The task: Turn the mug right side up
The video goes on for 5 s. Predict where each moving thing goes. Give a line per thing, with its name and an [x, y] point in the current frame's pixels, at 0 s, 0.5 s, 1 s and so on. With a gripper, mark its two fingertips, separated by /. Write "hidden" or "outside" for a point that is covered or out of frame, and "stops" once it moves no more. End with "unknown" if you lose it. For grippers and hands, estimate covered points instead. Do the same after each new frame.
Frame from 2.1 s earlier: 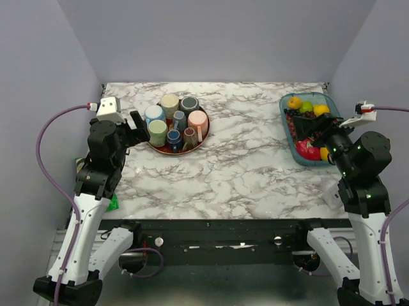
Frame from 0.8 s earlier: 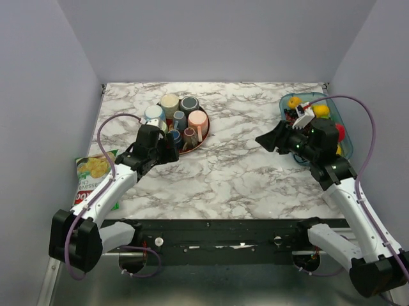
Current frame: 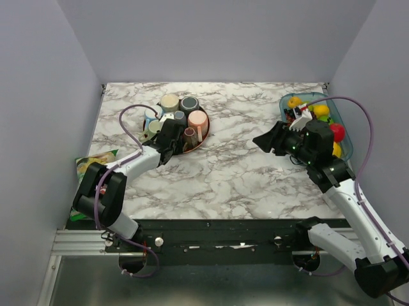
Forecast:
dark blue mug: hidden hidden hidden hidden hidden [206, 108] [219, 107] [226, 109] [229, 112] [228, 112] [232, 111]
robot's left gripper: [172, 148]/[179, 147] [171, 148]/[177, 147] [175, 147]/[176, 147] [176, 147]/[177, 147] [173, 142]/[175, 142] [198, 123]/[200, 123] [218, 118]/[219, 119] [224, 123]/[225, 123] [227, 126]/[227, 126] [227, 127]/[227, 128] [227, 129]/[228, 133]
robot's right gripper: [254, 139]/[264, 140] [255, 140]/[264, 141] [256, 142]/[266, 143] [258, 143]/[268, 145] [255, 145]/[270, 147] [236, 146]/[241, 143] [228, 137]/[227, 132] [229, 134]/[226, 128] [229, 129]/[228, 127] [229, 128]/[229, 128] [233, 126]/[233, 126]

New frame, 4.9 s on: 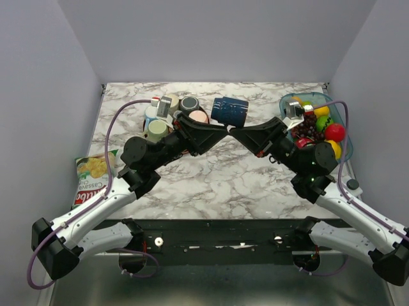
dark blue mug: [229, 112] [240, 107] [254, 108] [251, 119] [259, 126] [259, 126] hidden [259, 126] stops
robot's left gripper: [227, 128]/[228, 131] [222, 128]/[227, 139] [194, 138]/[212, 143] [191, 148]/[210, 151] [190, 151]/[210, 154] [190, 154]/[210, 157] [183, 147]/[204, 152] [186, 139]/[206, 142] [179, 140]/[187, 141] [186, 143]/[191, 144] [188, 145]/[188, 145]
robot's right gripper: [231, 128]/[231, 128] [237, 125]/[237, 125] [252, 123]/[252, 123] [253, 130]/[253, 130] [261, 135]/[261, 135] [260, 137]/[260, 137] [254, 132]/[270, 132] [258, 130]/[278, 131] [258, 145]/[276, 146] [257, 148]/[275, 149] [257, 148]/[274, 151]

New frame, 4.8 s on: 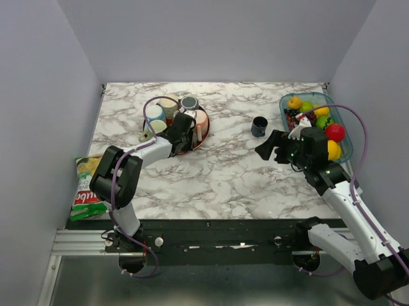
brown striped mug: [190, 138] [191, 136] [198, 123] [213, 108] [223, 105] [224, 104] [226, 103] [230, 103] [237, 104] [250, 116] [263, 139]
robot's left gripper: [188, 145]/[188, 145] [187, 145]/[187, 145] [191, 132]/[191, 132] [215, 117]/[215, 117] [226, 119]/[226, 119] [230, 120]/[230, 120] [230, 118]/[230, 118] [230, 117]/[230, 118] [226, 122]/[233, 129] [204, 125]/[219, 133] [199, 131]/[216, 137]
robot's right gripper: [257, 148]/[274, 150] [257, 148]/[274, 150] [254, 145]/[268, 144] [239, 140]/[242, 132] [237, 128]/[236, 121] [230, 126]/[230, 124] [230, 123]/[229, 122] [231, 121]/[231, 120] [238, 118]/[238, 118] [253, 127]/[254, 127] [264, 151]/[265, 151]

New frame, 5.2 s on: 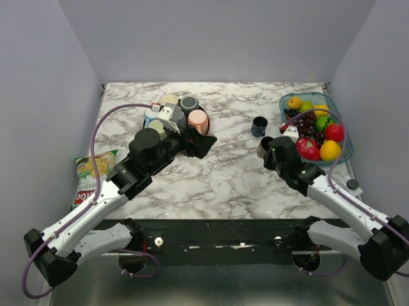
pink mug: [198, 122] [198, 122] [198, 122] hidden hidden hidden hidden hidden [204, 117] [230, 103] [253, 104]
robot's left gripper: [199, 131]/[216, 138] [199, 137]/[216, 142] [197, 137]/[215, 143] [193, 137]/[213, 141] [192, 128]/[210, 127] [193, 129]/[205, 128] [195, 132]/[201, 132] [197, 132]/[198, 132] [200, 123]/[201, 123] [223, 111]/[224, 111] [242, 115]/[242, 115]
robot's right gripper: [266, 156]/[267, 157] [267, 156]/[268, 157] [266, 151]/[271, 152] [258, 145]/[278, 150] [261, 137]/[280, 141] [262, 141]/[279, 145] [262, 144]/[279, 149] [261, 144]/[278, 149] [260, 144]/[278, 149] [246, 144]/[256, 145] [248, 137]/[249, 133]

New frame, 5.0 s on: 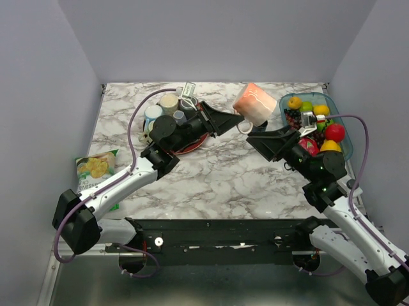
pink mug: [255, 105] [261, 105] [263, 106] [261, 105] [261, 103] [254, 97] [241, 103] [236, 110] [235, 118] stops
robot's left gripper: [243, 116]/[243, 115] [249, 117]/[250, 117] [251, 120]/[252, 120] [251, 120]/[251, 120] [236, 123]/[245, 128] [194, 126]/[215, 128] [177, 132]/[200, 135] [172, 140]/[195, 144] [175, 144]/[197, 149] stops
robot's right gripper: [248, 137]/[249, 132] [251, 129]/[250, 126] [253, 126]/[252, 124] [253, 126]/[253, 126] [257, 124]/[257, 124] [249, 115]/[249, 115] [240, 117]/[241, 117] [238, 124]/[239, 124] [238, 130]/[239, 130] [236, 125]/[241, 125] [231, 125]/[248, 124]

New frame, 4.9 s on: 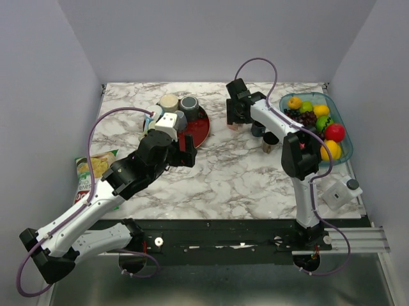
grey-blue patterned mug: [180, 120] hidden [180, 120] hidden hidden hidden [180, 122] [180, 123] [194, 111] [231, 102] [250, 100]
robot's left gripper: [174, 147]/[196, 150] [177, 135]/[199, 139] [177, 110]/[195, 115] [174, 121]/[186, 126] [175, 126]/[184, 130] [176, 126]/[182, 128] [175, 125]/[180, 126] [177, 125]/[177, 125] [183, 117]/[183, 117] [228, 109]/[228, 109] [248, 112]/[248, 112]
robot's right gripper: [232, 124]/[246, 123] [238, 122]/[259, 123] [246, 137]/[265, 138] [244, 143]/[261, 144] [242, 144]/[258, 145] [242, 145]/[257, 146] [242, 145]/[256, 147] [240, 147]/[255, 148] [236, 144]/[251, 144] [239, 140]/[244, 134] [256, 137]/[256, 125]

